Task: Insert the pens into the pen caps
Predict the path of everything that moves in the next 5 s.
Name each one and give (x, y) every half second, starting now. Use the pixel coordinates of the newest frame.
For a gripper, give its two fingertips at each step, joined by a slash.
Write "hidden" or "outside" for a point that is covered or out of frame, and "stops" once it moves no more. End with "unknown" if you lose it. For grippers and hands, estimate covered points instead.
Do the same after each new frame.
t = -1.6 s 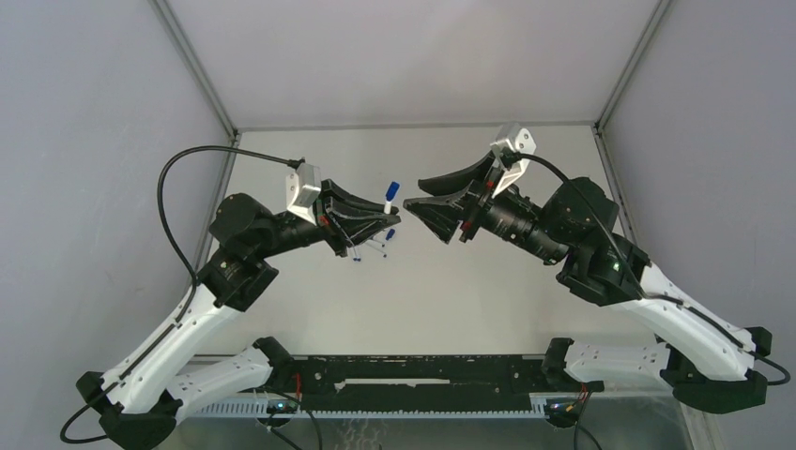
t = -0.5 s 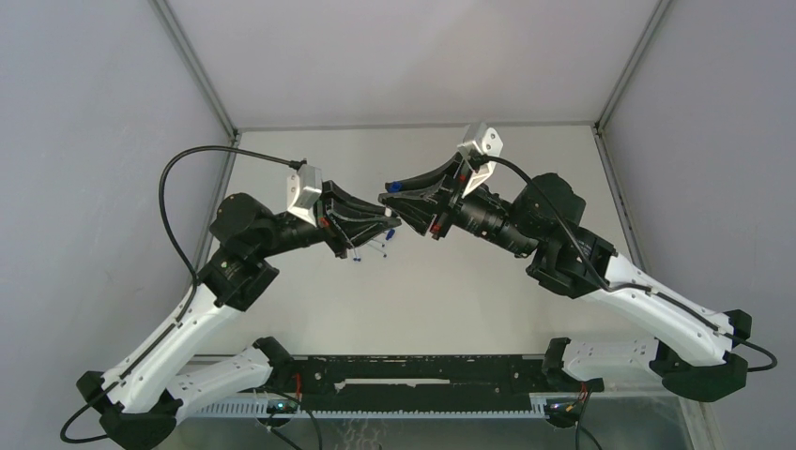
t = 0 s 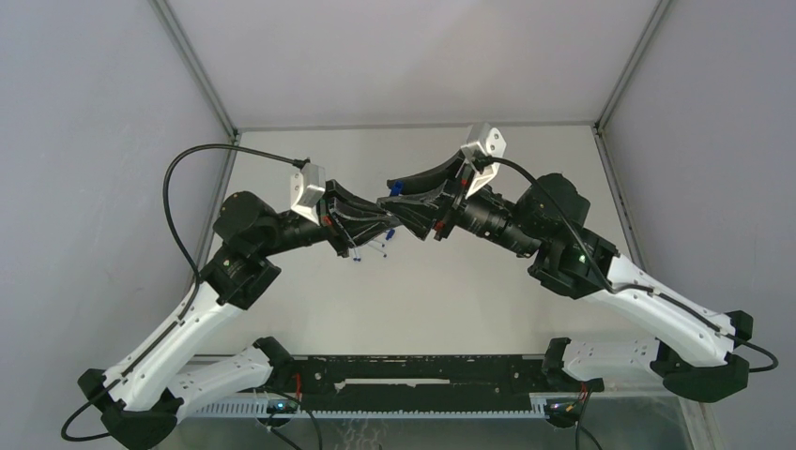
white pen: (391, 219) (390, 217) (389, 216) (389, 216) (391, 216) (393, 217) (394, 218) (367, 211) (336, 204) stops
blue pen cap: (396, 195) (395, 194) (394, 194) (394, 193) (396, 191) (398, 190) (406, 185) (430, 181) (419, 256) stops
robot's left gripper: (402, 215)/(402, 216) (402, 215)/(402, 216) (402, 215)/(402, 216) (402, 216)/(402, 217) (404, 216)/(405, 217) (406, 216)/(406, 217) (407, 222)/(407, 223) (375, 208)/(375, 209) (343, 204)/(344, 204) stops
robot's right gripper: (379, 199)/(387, 183) (385, 194)/(393, 179) (382, 194)/(388, 182) (386, 186)/(388, 182) (389, 185)/(391, 182) (392, 185)/(394, 182) (400, 176)/(402, 173) (424, 174)/(427, 172) (415, 255)/(417, 254) (414, 262)/(417, 260) (404, 257)/(419, 250)

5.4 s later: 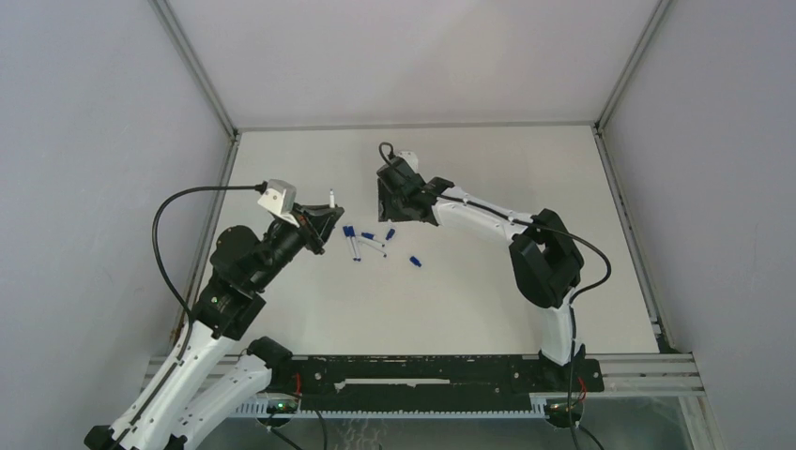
white pen: (332, 206) (331, 206) (330, 206) (330, 206) (330, 206) (330, 206) (330, 206) (330, 206) (335, 208) (369, 217) (400, 211)
blue pen cap with white end: (391, 234) (391, 234) (391, 234) hidden (391, 234) (391, 234) (391, 233) (392, 232) (393, 231) (425, 170) (455, 158)
robot's left gripper: (340, 207)/(341, 207) (339, 206)/(340, 207) (339, 206)/(340, 207) (339, 207)/(340, 207) (339, 207)/(340, 207) (339, 207)/(340, 207) (339, 206)/(340, 207) (339, 206)/(340, 207) (341, 207)/(342, 207) (379, 218)/(380, 218) (414, 213)/(414, 213)
robot's right gripper: (382, 216)/(400, 214) (388, 228)/(405, 228) (383, 229)/(397, 229) (389, 234)/(397, 233) (390, 233)/(399, 232) (390, 233)/(398, 232) (392, 231)/(395, 231) (393, 228)/(399, 228) (398, 230)/(400, 230) (422, 169)/(424, 169) (457, 149)/(458, 148)

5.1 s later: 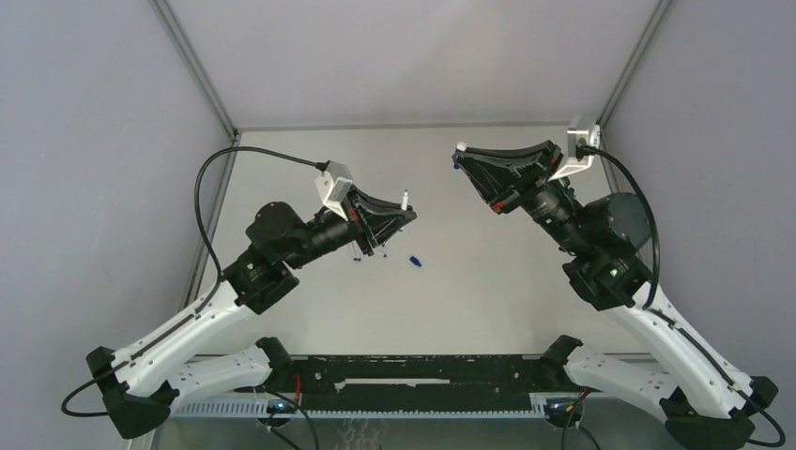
blue pen cap with white end: (459, 157) (431, 171) (420, 183) (413, 191) (411, 193) (409, 195) (405, 195) (401, 195) (403, 195) (396, 185) (391, 182)
robot's left gripper: (415, 212)/(415, 213) (425, 224)/(426, 224) (426, 225)/(426, 226) (425, 225)/(425, 226) (423, 222)/(423, 223) (420, 220)/(420, 221) (413, 219)/(413, 220) (409, 218)/(410, 219) (411, 220)/(411, 221) (408, 212)/(409, 213) (405, 209)/(406, 210)
robot's right gripper: (457, 150)/(459, 148) (429, 167)/(430, 165) (418, 182)/(419, 179) (412, 186)/(413, 184) (411, 188)/(411, 185) (407, 191)/(407, 189) (400, 193)/(400, 190) (397, 193)/(398, 191) (400, 197)/(401, 192) (395, 218)/(397, 203) (411, 193)/(419, 172)

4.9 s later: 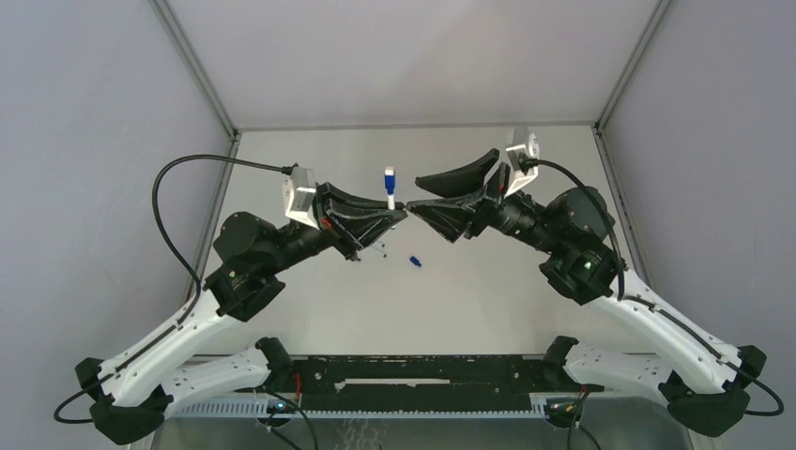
white pen: (392, 208) (397, 212) (401, 216) (402, 217) (404, 219) (405, 224) (401, 228) (398, 233) (395, 242) (392, 248) (388, 253)
blue pen cap with white end: (389, 181) (398, 186) (403, 190) (404, 192) (405, 194) (408, 199) (403, 205) (399, 211) (397, 221) (396, 228) (394, 233)
robot's left gripper: (405, 209)/(405, 209) (408, 211)/(409, 212) (414, 217)/(415, 218) (414, 217)/(415, 218) (416, 219)/(416, 220) (416, 224)/(417, 225) (412, 222)/(412, 223) (408, 233)/(408, 234) (403, 245)/(403, 245) (402, 244)/(402, 245) (397, 251)/(397, 252)
robot's right gripper: (409, 201)/(417, 179) (411, 166)/(422, 142) (389, 169)/(401, 150) (385, 181)/(390, 172) (387, 185)/(388, 182) (389, 195)/(390, 192) (386, 195)/(387, 192) (379, 211)/(380, 209) (380, 225)/(381, 223) (380, 225)/(381, 222) (378, 235)/(379, 232)

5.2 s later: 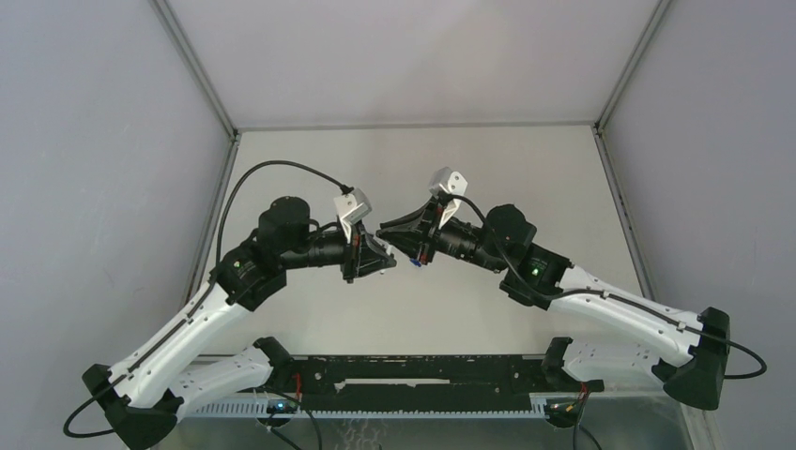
white pen: (387, 255) (381, 265) (377, 272) (389, 231) (396, 232) (393, 225) (365, 214) (339, 209) (337, 210) (337, 210) (327, 208)
blue pen cap with white end: (393, 235) (389, 245) (386, 251) (394, 210) (404, 211) (413, 211) hidden hidden hidden (427, 254) (427, 254)
robot's left gripper: (394, 255)/(395, 256) (387, 268)/(388, 269) (382, 276)/(382, 276) (397, 232)/(397, 232) (405, 233)/(405, 234) (403, 226)/(404, 227) (373, 213)/(373, 214) (344, 210)/(345, 210) (343, 210)/(344, 211) (343, 210)/(344, 211) (334, 207)/(334, 208)
robot's right gripper: (376, 239)/(378, 236) (373, 250)/(374, 248) (370, 254)/(372, 253) (381, 203)/(383, 201) (392, 205)/(393, 203) (404, 204)/(406, 202) (417, 216)/(420, 215) (425, 254)/(427, 253) (422, 251)/(431, 246) (411, 238)/(423, 231) (365, 218)/(370, 212)

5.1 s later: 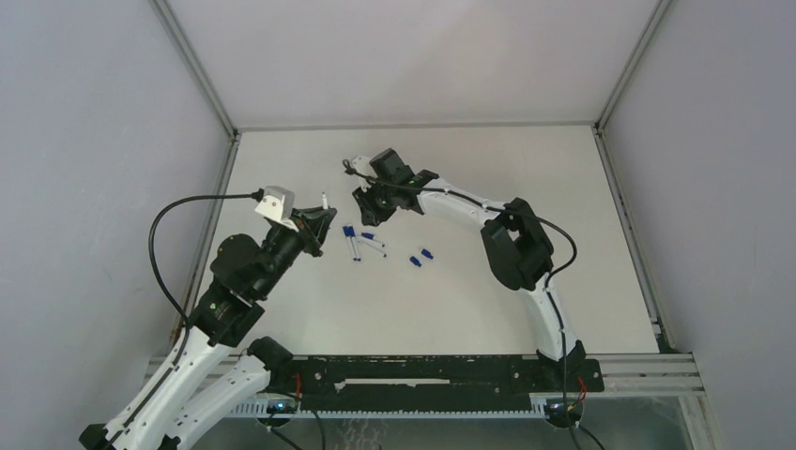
blue pen cap: (368, 235) (368, 235) (368, 235) (371, 233) hidden hidden hidden hidden (438, 221) stops
robot's right gripper: (364, 221)/(370, 216) (363, 230)/(369, 224) (367, 233)/(372, 228) (371, 234)/(374, 230) (379, 227)/(382, 225) (426, 218)/(428, 216) (435, 229)/(443, 222) (439, 229)/(450, 219) (444, 221)/(457, 212) (442, 214)/(455, 206) (438, 207)/(452, 201)

